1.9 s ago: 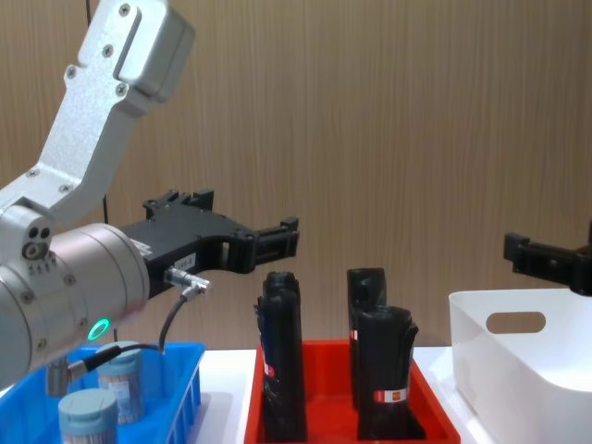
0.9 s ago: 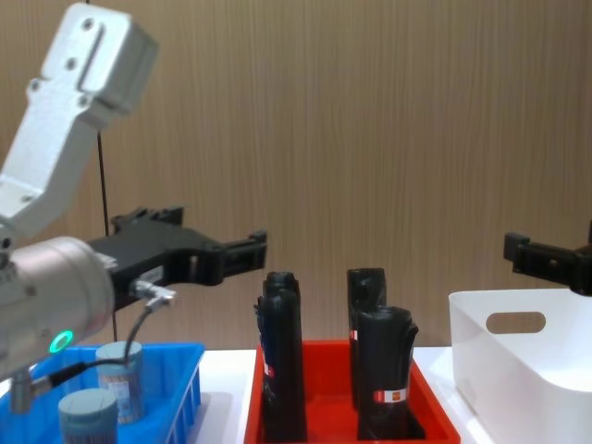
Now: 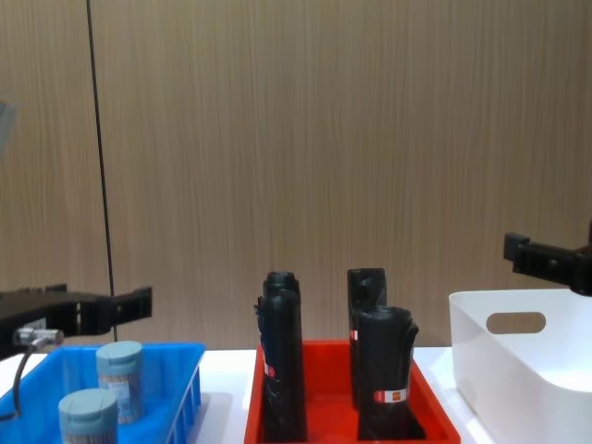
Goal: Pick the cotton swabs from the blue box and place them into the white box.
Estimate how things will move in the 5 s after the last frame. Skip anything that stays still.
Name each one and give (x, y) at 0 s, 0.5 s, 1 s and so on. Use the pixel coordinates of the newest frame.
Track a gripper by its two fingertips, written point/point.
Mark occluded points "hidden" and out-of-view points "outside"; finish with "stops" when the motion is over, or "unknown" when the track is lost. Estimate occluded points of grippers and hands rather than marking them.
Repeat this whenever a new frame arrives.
blue-lidded cotton swab jar: (89, 433) (89, 433) (89, 433) (89, 433) (90, 431) (91, 429) (92, 426) (96, 374) (114, 320) (150, 284) (193, 271)
left gripper: (148, 297)/(63, 291) (130, 340)/(47, 335) (124, 369)/(54, 363) (121, 394)/(66, 387) (122, 400)/(76, 392) (125, 401)/(85, 393) (128, 402)/(94, 393) (132, 349)/(95, 342) (149, 295)/(107, 286) (183, 260)/(141, 247) (222, 246)/(183, 229)

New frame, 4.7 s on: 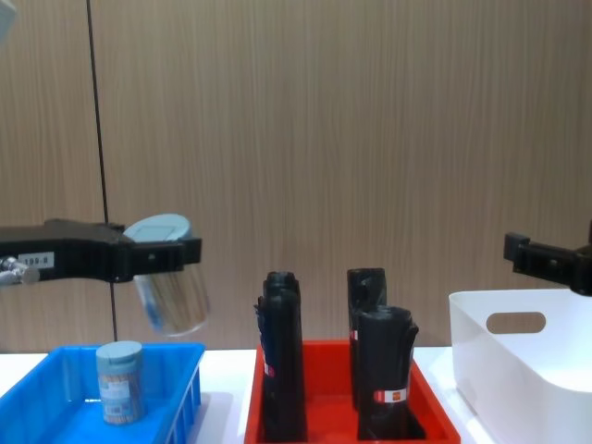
blue-lidded cotton swab jar: (166, 275) (211, 269) (248, 274) (264, 283) (274, 292) (276, 296) stops
left gripper: (199, 251)/(157, 236) (238, 242)/(200, 224) (269, 245)/(238, 224) (281, 254)/(255, 228) (287, 262)/(266, 233) (289, 266)/(269, 235) stops
right gripper: (507, 246)/(590, 231) (507, 246)/(590, 231) (507, 246)/(590, 231) (507, 246)/(590, 231) (505, 246)/(588, 230) (494, 244)/(575, 226) (475, 261)/(545, 237) (465, 290)/(521, 259) (435, 307)/(483, 271) (389, 325)/(439, 284) (343, 342)/(395, 297)

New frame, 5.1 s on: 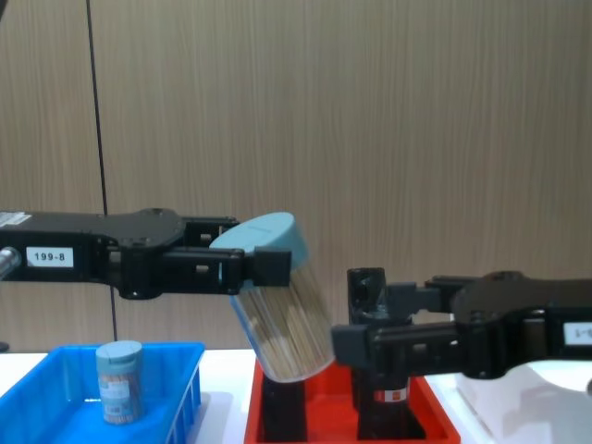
blue-lidded cotton swab jar: (277, 297) (277, 297) (277, 297) (277, 297) (273, 298) (270, 299) (276, 296) (321, 285) (401, 269) (474, 248) (531, 248)
right gripper: (334, 345)/(387, 300) (290, 351)/(347, 302) (258, 351)/(321, 301) (231, 357)/(302, 304) (229, 355)/(288, 307) (231, 351)/(281, 308) (240, 346)/(287, 305) (288, 330)/(332, 295) (370, 308)/(411, 280) (443, 283)/(485, 261) (502, 279)/(543, 262)

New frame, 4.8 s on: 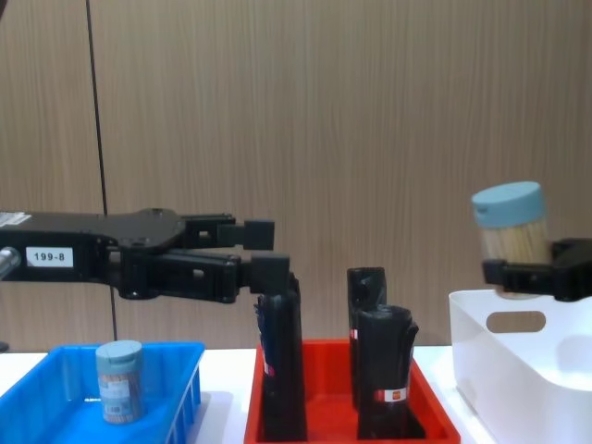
blue-lidded cotton swab jar: (514, 240) (549, 257) hidden hidden hidden hidden hidden hidden hidden hidden hidden
left gripper: (288, 275)/(273, 234) (288, 275)/(273, 234) (290, 275)/(274, 235) (300, 278)/(277, 237) (312, 280)/(280, 240) (332, 282)/(283, 243) (335, 276)/(276, 239) (332, 265)/(263, 231) (320, 249)/(245, 218) (306, 233)/(224, 205) (296, 224)/(211, 197)
right gripper: (484, 272)/(524, 253) (524, 291)/(568, 275) (537, 311)/(590, 293) (532, 312)/(590, 292) (524, 309)/(588, 288) (508, 290)/(580, 270) (507, 260)/(588, 244) (507, 247)/(590, 232) stops

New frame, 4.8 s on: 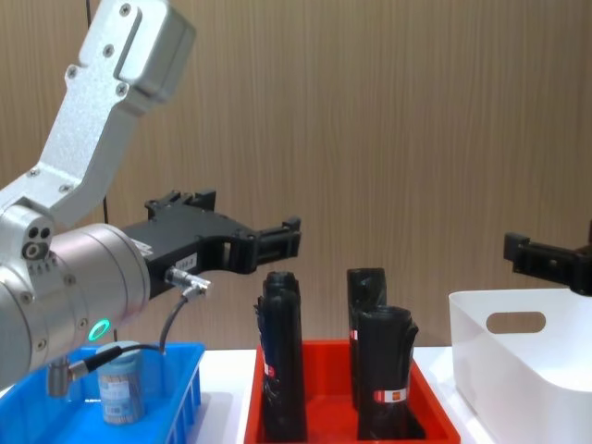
black garbage bag roll: (387, 387) (387, 387) (387, 387) (387, 387) (387, 387) (387, 387) (387, 387) (387, 387) (387, 386) (387, 378) (388, 339)
right gripper: (507, 246)/(590, 231) (502, 250)/(585, 231) (489, 258)/(570, 234) (446, 291)/(518, 254) (408, 332)/(470, 291) (389, 355)/(446, 319) (368, 363)/(425, 330) (358, 359)/(409, 331) (353, 354)/(396, 330) (354, 343)/(391, 321) (360, 301)/(396, 280)

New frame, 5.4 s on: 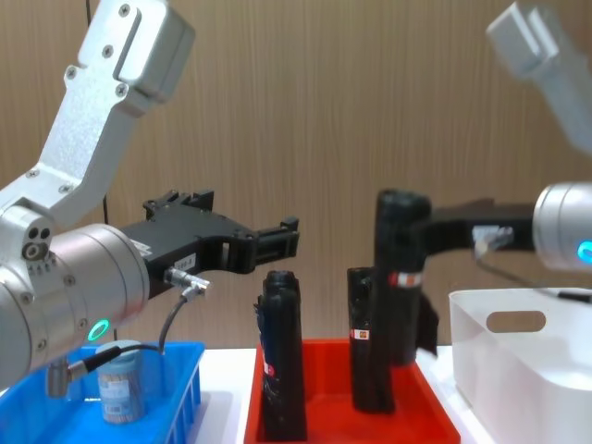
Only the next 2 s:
black garbage bag roll: (401, 278) (461, 207) (516, 201) (556, 243) (575, 339)
right gripper: (381, 241)/(413, 221) (445, 168)/(476, 152) (500, 161)/(530, 147) (534, 192)/(567, 178) (528, 217)/(576, 200)

